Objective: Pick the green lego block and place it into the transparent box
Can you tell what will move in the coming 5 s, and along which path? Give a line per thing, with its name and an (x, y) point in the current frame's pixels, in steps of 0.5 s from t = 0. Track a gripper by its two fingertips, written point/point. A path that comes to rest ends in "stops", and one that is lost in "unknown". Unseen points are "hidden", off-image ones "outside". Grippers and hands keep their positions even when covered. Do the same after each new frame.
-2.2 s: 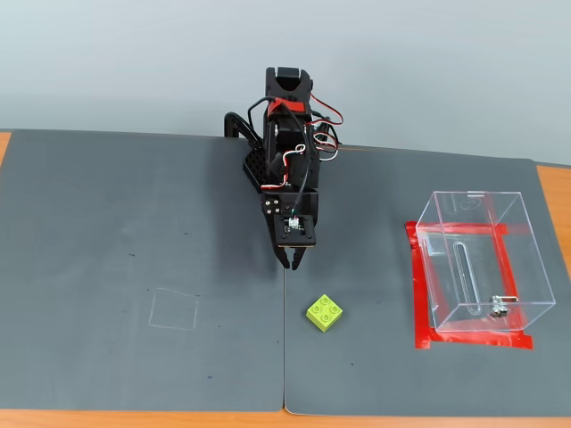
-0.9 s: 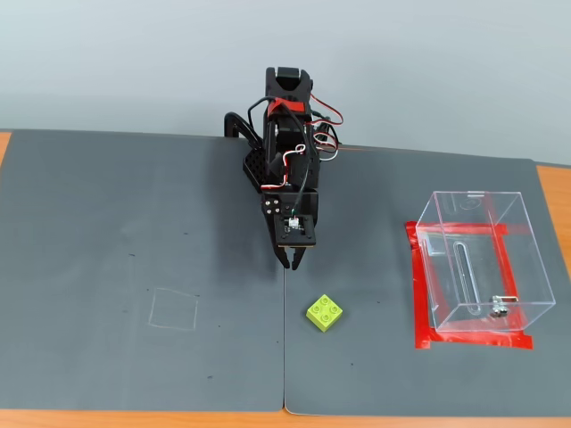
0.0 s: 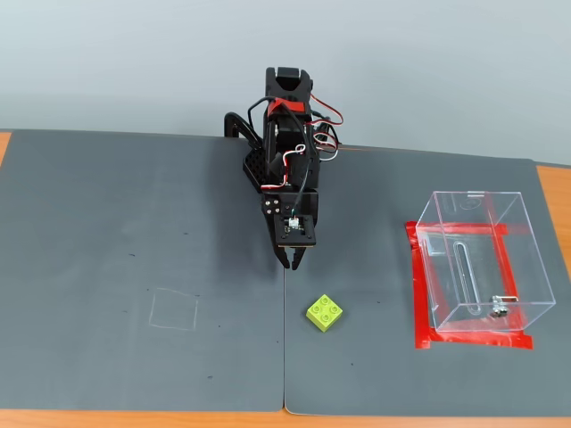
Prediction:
gripper: (288, 269)/(288, 269) (288, 269)/(288, 269) (288, 269)/(287, 269) (287, 269)/(287, 269) (288, 264)/(287, 264) (305, 266)/(298, 267) (325, 277)/(305, 286) (326, 282)/(307, 294) (330, 291)/(303, 309) (331, 292)/(305, 312) (333, 301)/(308, 322)

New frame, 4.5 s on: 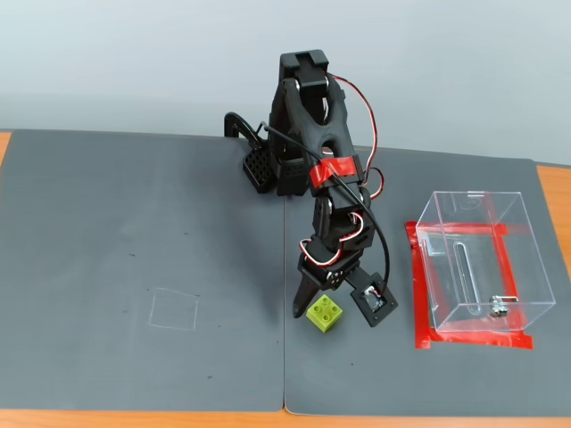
green lego block: (324, 313) (324, 313) (324, 313) (324, 313) (325, 312) (343, 305) (373, 294) (401, 280) (428, 253) (480, 220) (502, 220)
gripper: (331, 292)/(305, 312) (333, 301)/(308, 322) (329, 301)/(304, 321) (330, 307)/(305, 327) (329, 306)/(314, 319) (333, 305)/(322, 315) (367, 299)/(358, 309) (397, 282)/(389, 293) (420, 259)/(414, 269) (477, 222)/(477, 233) (494, 216)/(497, 227)

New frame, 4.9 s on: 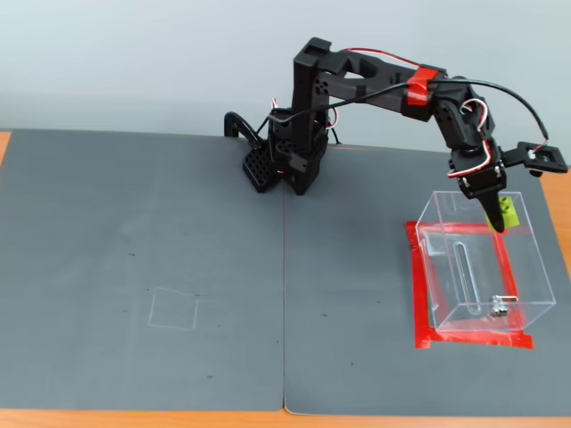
green lego block: (502, 214) (499, 242) (497, 269) (494, 292) stops
gripper: (493, 216)/(496, 228) (495, 216)/(498, 230) (495, 215)/(498, 224) (479, 207)/(479, 207) (398, 225)/(398, 225) (329, 234)/(329, 234) (304, 263)/(303, 263) (276, 271)/(275, 271) (286, 269)/(286, 269) stops

